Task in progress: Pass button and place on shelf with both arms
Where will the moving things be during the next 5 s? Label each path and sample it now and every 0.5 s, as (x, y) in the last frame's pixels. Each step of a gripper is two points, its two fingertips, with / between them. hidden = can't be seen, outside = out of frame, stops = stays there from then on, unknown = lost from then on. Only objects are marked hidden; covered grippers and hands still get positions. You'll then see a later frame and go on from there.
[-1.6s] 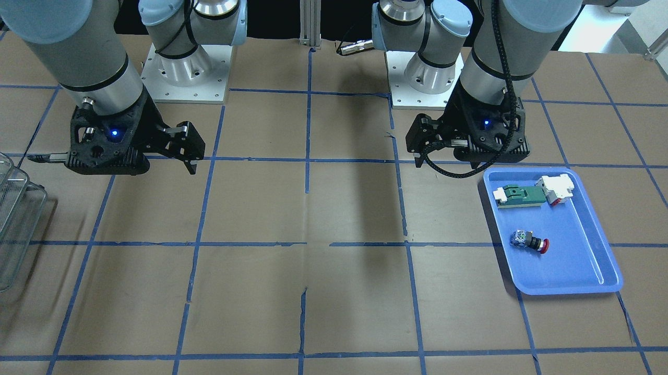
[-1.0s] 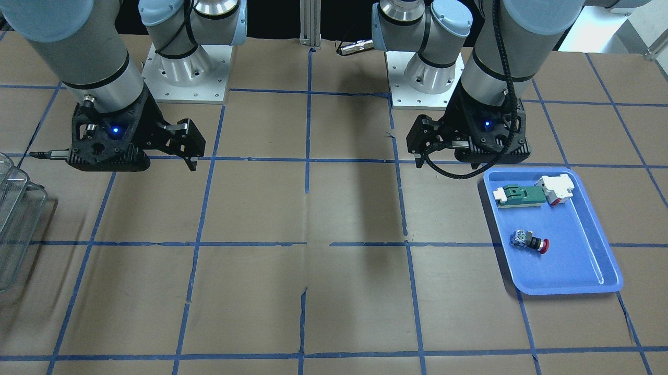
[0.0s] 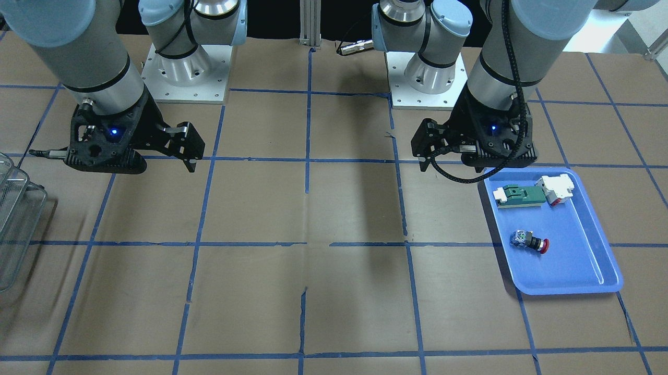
robot's left gripper: (476, 172)/(426, 169) (500, 201)/(450, 190) (534, 220)/(491, 195) (560, 245)/(537, 206) (568, 257)/(561, 220) (548, 267)/(548, 233) (540, 264)/(539, 231) (536, 256)/(535, 223) (532, 257)/(532, 225) (532, 255)/(532, 234) (535, 252)/(534, 240)
robot's right gripper: (190, 165)/(138, 162) (182, 160)/(129, 158) (182, 160)/(128, 158) (185, 161)/(131, 160) (185, 161)/(131, 160) (185, 162)/(132, 160) (182, 163)/(129, 161) (182, 163)/(129, 161) stops

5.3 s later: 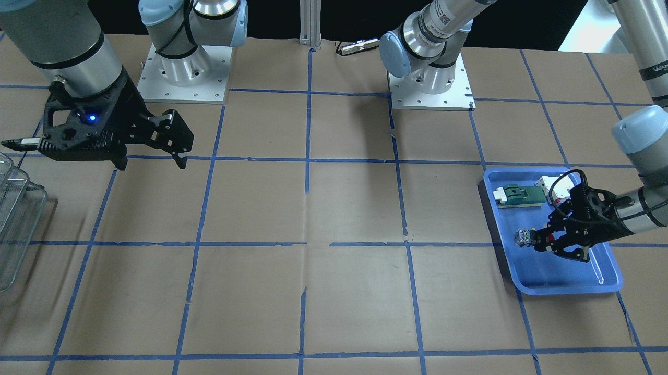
red-capped push button: (533, 239) (488, 232) (443, 225) (394, 213) (335, 188) (276, 162) (244, 145) (236, 136) (234, 134) (231, 132) (229, 130)
robot's left gripper: (534, 248)/(532, 236) (493, 242)/(491, 228) (432, 235)/(431, 220) (352, 211)/(352, 195) (296, 187)/(297, 171) (266, 170)/(268, 154) (248, 162)/(250, 146) (244, 152)/(246, 135) (241, 144)/(243, 128) (244, 151)/(247, 119) (280, 179)/(275, 130)
robot's right gripper: (181, 163)/(127, 164) (186, 149)/(133, 172) (195, 139)/(158, 179) (205, 135)/(195, 179) (219, 127)/(219, 169) (230, 120)/(229, 163) (237, 113)/(230, 159) (237, 113)/(229, 158) (236, 124)/(233, 145) (233, 122)/(230, 142) (217, 131)/(212, 151)

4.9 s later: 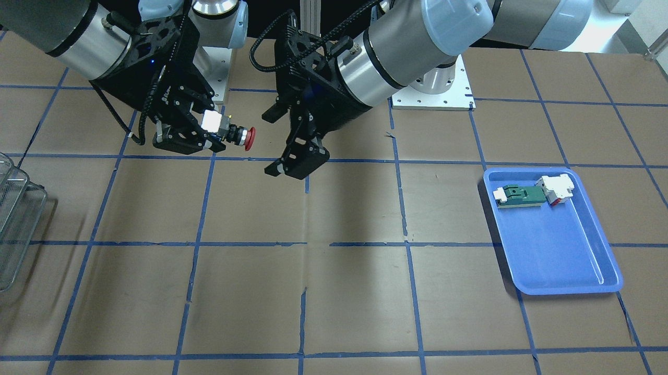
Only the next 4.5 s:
robot's left gripper: (268, 171)/(266, 122) (374, 224)/(345, 180) (437, 205)/(388, 180) (457, 163)/(407, 149) (465, 147)/(414, 135) (469, 134)/(418, 130) stops
robot's right gripper: (225, 128)/(221, 147) (117, 157)/(105, 176) outside outside outside outside (5, 169)/outside (128, 161)/(75, 173) (182, 143)/(127, 143) (181, 133)/(128, 125)

